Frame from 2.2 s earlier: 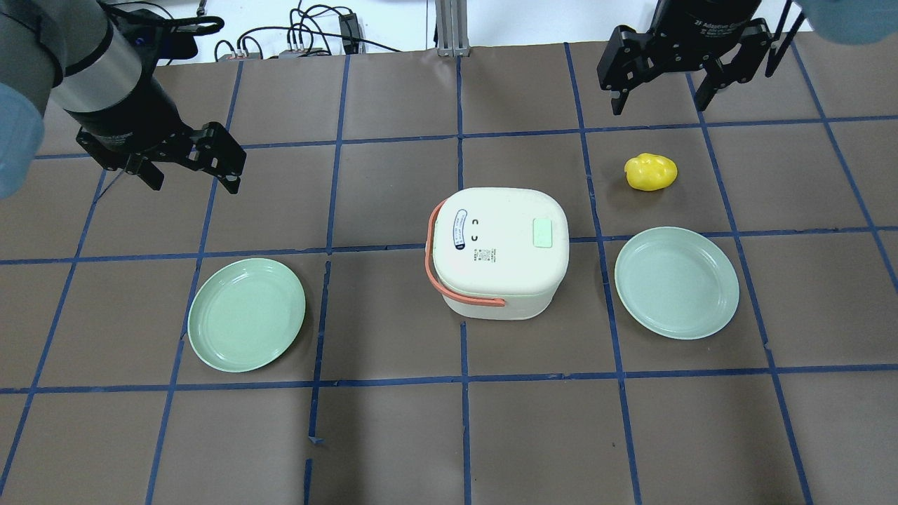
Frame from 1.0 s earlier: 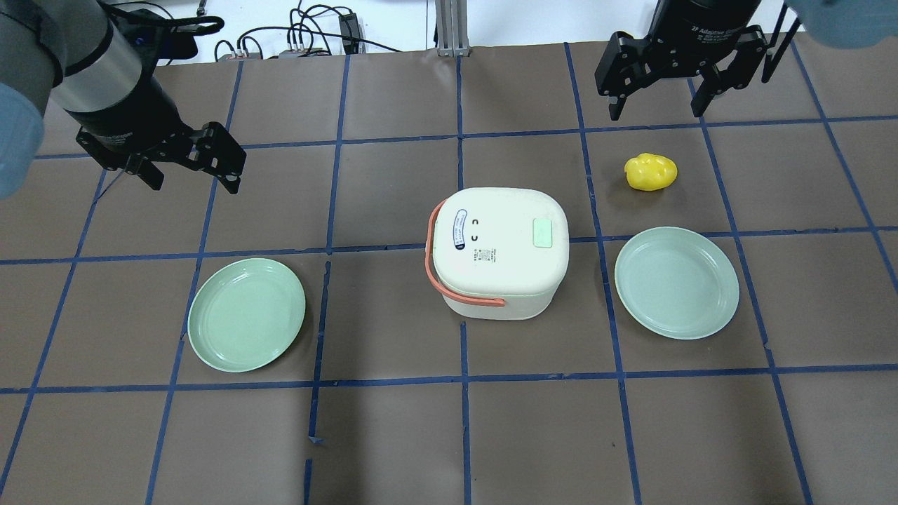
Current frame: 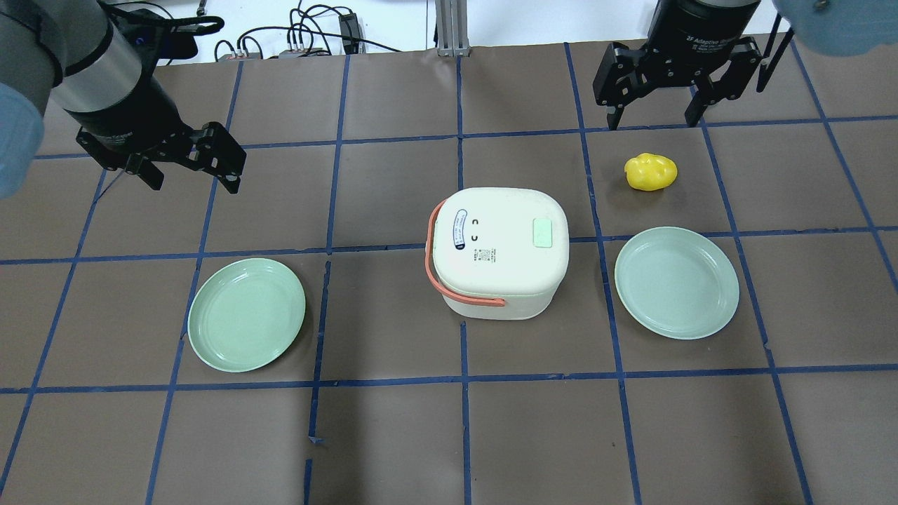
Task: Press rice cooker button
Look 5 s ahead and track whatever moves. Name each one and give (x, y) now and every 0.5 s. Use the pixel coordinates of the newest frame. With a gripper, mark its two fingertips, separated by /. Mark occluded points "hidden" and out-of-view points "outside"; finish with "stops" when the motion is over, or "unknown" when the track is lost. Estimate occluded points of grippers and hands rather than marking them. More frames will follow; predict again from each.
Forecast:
robot's right gripper: (613, 122)/(688, 119) (577, 160)/(601, 160) (558, 195)/(559, 195) (552, 216)/(553, 216) (542, 226)/(543, 226) stops

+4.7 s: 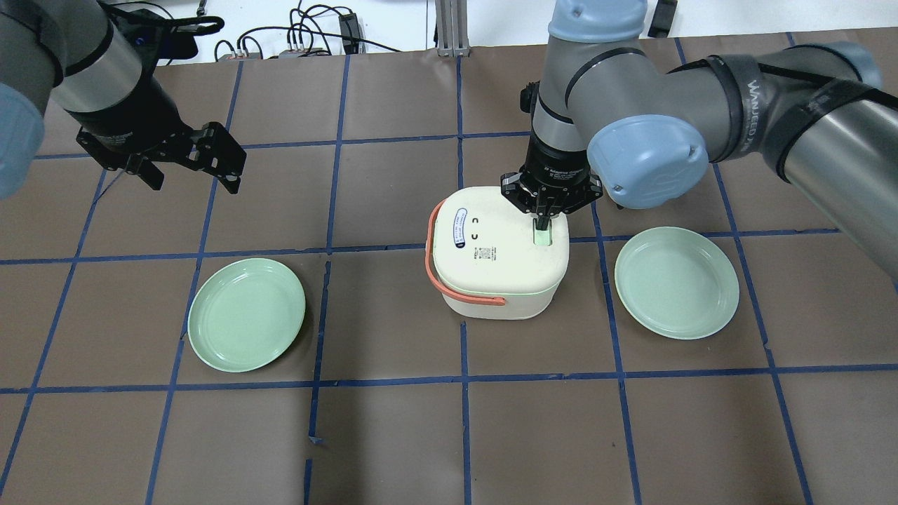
white rice cooker lid: (501, 240) (501, 239) (501, 238) (499, 229) (462, 212) (439, 203) stops
robot's right gripper: (542, 224)/(542, 224) (541, 223)/(541, 223) (542, 220)/(543, 220) (549, 195)/(550, 195) (601, 149)/(607, 149) (627, 137)/(652, 138) (613, 138)/(686, 139) (618, 138)/(694, 135) (619, 134)/(695, 132) stops

